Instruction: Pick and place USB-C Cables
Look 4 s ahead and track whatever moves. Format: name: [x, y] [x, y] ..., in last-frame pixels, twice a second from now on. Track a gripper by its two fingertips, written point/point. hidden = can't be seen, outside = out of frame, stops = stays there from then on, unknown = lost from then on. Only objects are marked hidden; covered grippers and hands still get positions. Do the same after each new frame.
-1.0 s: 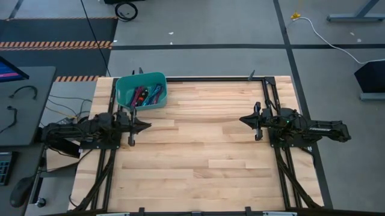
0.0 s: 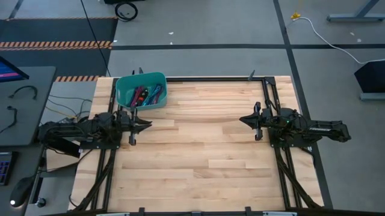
robot's right gripper: [239, 119]/[239, 118] [239, 120]/[239, 119] [240, 125]/[240, 125] stops

